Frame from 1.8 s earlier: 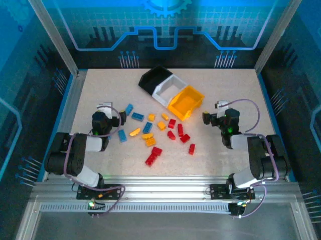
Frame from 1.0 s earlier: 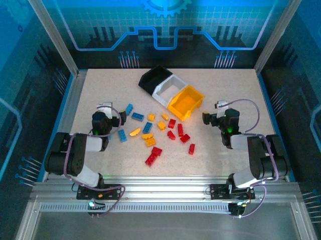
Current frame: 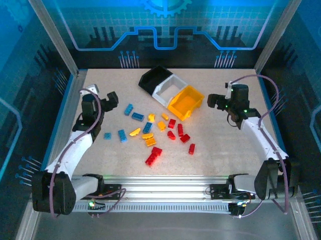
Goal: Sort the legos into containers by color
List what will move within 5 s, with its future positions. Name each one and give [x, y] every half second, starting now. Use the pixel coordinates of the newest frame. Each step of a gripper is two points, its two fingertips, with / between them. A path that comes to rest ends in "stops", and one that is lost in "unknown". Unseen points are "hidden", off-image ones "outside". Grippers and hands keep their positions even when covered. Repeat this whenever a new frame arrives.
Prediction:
small red lego brick: [192, 149] [192, 149] [192, 149] [192, 149] [192, 149] [193, 148] [194, 147] [197, 134] [191, 112] [183, 105] [182, 107]
robot's left gripper: [94, 100]/[111, 94] [109, 116]/[124, 107] [120, 122]/[135, 116] [121, 126]/[136, 119] [121, 128]/[136, 121] [121, 129]/[136, 122] [121, 129]/[135, 122] [122, 130]/[137, 122] [125, 133]/[139, 127] [129, 145]/[145, 142] [140, 158]/[155, 163]
robot's right gripper: [212, 98]/[229, 100] [206, 116]/[222, 122] [190, 143]/[205, 144] [188, 148]/[203, 150] [186, 150]/[200, 151] [187, 150]/[197, 150] [190, 149]/[195, 149] [196, 142]/[200, 142] [188, 105]/[192, 106] [181, 103]/[187, 105] [182, 103]/[191, 106]

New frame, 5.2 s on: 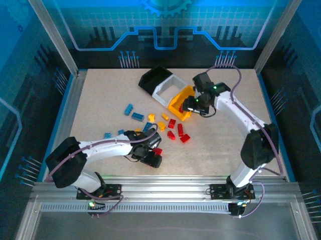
long red lego brick: [151, 160] [149, 159] [157, 143] [172, 116] [181, 101] [186, 101] [189, 101] stops
red lego brick: [185, 139] [185, 139] [185, 139] [185, 139] [185, 139] [185, 139] [185, 139] [186, 139] [187, 139] [188, 138] [191, 132]
robot's left gripper: [142, 158]/[156, 164] [145, 158]/[151, 161] [146, 150]/[151, 152] [168, 109]/[173, 108] [182, 99]/[187, 98] [179, 101]/[190, 99] [156, 113]/[169, 113] [137, 125]/[151, 125] [133, 129]/[146, 128] stops
robot's right gripper: [185, 110]/[194, 112] [191, 126]/[200, 129] [191, 127]/[201, 130] [197, 138]/[206, 141] [201, 146]/[211, 150] [198, 146]/[209, 151] [183, 137]/[194, 139] [179, 133]/[191, 135] [180, 139]/[192, 139] [185, 141]/[195, 141] [189, 141]/[196, 141]

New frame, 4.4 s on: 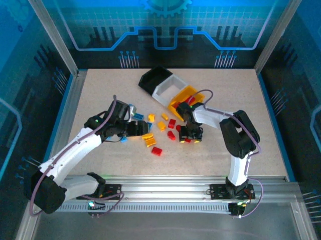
red lego brick: [188, 139] [190, 133] [193, 127] [196, 121] [188, 103] [186, 105] [185, 108] [184, 110] stops
robot's left gripper: [133, 131]/[146, 129] [132, 131]/[146, 129] [133, 131]/[146, 130] [135, 132]/[148, 129] [135, 139]/[150, 137] [138, 146]/[154, 146] [143, 151]/[160, 153] [151, 149]/[166, 154] [151, 150]/[164, 155] [152, 150]/[159, 153] [155, 144]/[163, 147]
robot's right gripper: [184, 141]/[194, 141] [188, 141]/[196, 141] [190, 140]/[195, 140] [192, 127]/[197, 127] [182, 102]/[187, 103] [182, 103]/[189, 104] [184, 105]/[193, 107] [192, 122]/[202, 124] [194, 124]/[204, 127] stops

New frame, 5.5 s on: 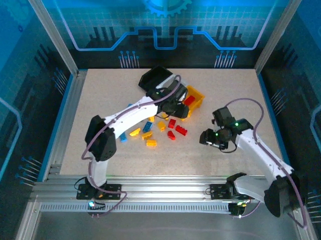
narrow red lego brick: [182, 130] [182, 130] [182, 130] [182, 130] [182, 130] [182, 130] [182, 130] [185, 132] [188, 111] [187, 107] [187, 104]
robot's left gripper: [176, 112]/[184, 114] [185, 107]/[192, 108] [181, 104]/[190, 105] [177, 104]/[189, 106] [145, 124]/[157, 121] [137, 132]/[149, 127] [135, 137]/[147, 131] [135, 137]/[147, 131] [136, 135]/[149, 129] [128, 142]/[141, 133] [129, 139]/[142, 130]
robot's right gripper: [202, 142]/[212, 145] [205, 156]/[215, 160] [203, 155]/[213, 159] [197, 145]/[208, 148] [183, 133]/[194, 130] [179, 130]/[188, 126] [179, 131]/[186, 128] [182, 133]/[185, 132] [187, 107]/[191, 107] [190, 94]/[193, 98] [186, 98]/[190, 102]

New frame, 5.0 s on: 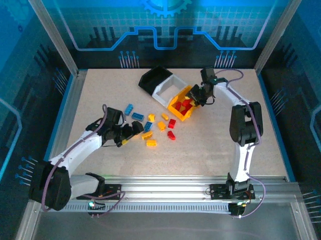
small red lego brick: [177, 106] [178, 107] [180, 108] [193, 115] hidden hidden hidden [196, 116] hidden hidden [195, 116]
long red lego brick: [188, 101] [189, 102] [191, 103] [204, 110] stops
red lego brick: [184, 110] [185, 112] [188, 114] [201, 122] hidden hidden hidden hidden hidden hidden [204, 123]
red lego brick: [188, 107] [189, 108] [191, 109] [205, 115] hidden hidden hidden [208, 115] hidden hidden [208, 115]
narrow red lego brick: [187, 104] [186, 105] [185, 106] [199, 114] hidden hidden hidden [201, 116] hidden hidden [201, 116]
yellow lego brick: [151, 143] [151, 143] [151, 143] [151, 143] [151, 143] [151, 143] [151, 143] [152, 141] [153, 136] [156, 130] [179, 105]
yellow bin: [186, 103] [187, 104] [188, 105] [201, 113] [204, 114] stops
white bin: [170, 91] [171, 92] [173, 93] [184, 101] stops
black bin: [154, 80] [156, 81] [157, 82] [166, 90] stops
robot's left gripper: [129, 140]/[142, 131] [125, 138]/[138, 128] [124, 139]/[136, 130] [125, 139]/[138, 130] [120, 137]/[133, 127] [111, 139]/[124, 128] [110, 143]/[123, 131] [110, 144]/[122, 132] [109, 145]/[122, 133] [112, 144]/[124, 132] [120, 142]/[131, 130]
robot's right gripper: [186, 98]/[190, 102] [183, 97]/[189, 103] [185, 100]/[193, 106] [204, 110]/[213, 116] [164, 121]/[174, 121] [150, 140]/[163, 137] [147, 143]/[161, 141] [145, 142]/[159, 141] [148, 142]/[157, 141] [149, 132]/[158, 131] [178, 96]/[186, 98]

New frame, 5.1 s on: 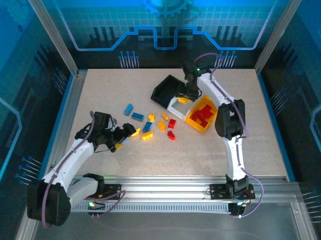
yellow lego brick: [184, 100] [182, 103] [180, 107] stops
curved yellow lego brick: [135, 132] [135, 132] [135, 132] [134, 133] [133, 133] [132, 132] [154, 113] [179, 104] [186, 100] [185, 98] [185, 97]
robot's left gripper: [123, 144]/[135, 133] [127, 140]/[143, 132] [129, 127]/[142, 128] [125, 129]/[137, 133] [128, 131]/[136, 135] [131, 132]/[136, 133] [152, 106]/[156, 103] [186, 100]/[189, 96] [188, 104]/[192, 96] [186, 103]/[191, 94] [160, 110]/[169, 102]
robot's right gripper: [179, 98]/[187, 100] [177, 100]/[188, 102] [185, 108]/[197, 111] [185, 115]/[197, 118] [187, 121]/[199, 123] [189, 124]/[201, 127] [197, 127]/[209, 131] [200, 135]/[211, 140] [203, 135]/[215, 140] [207, 139]/[219, 145] [191, 128]/[203, 132]

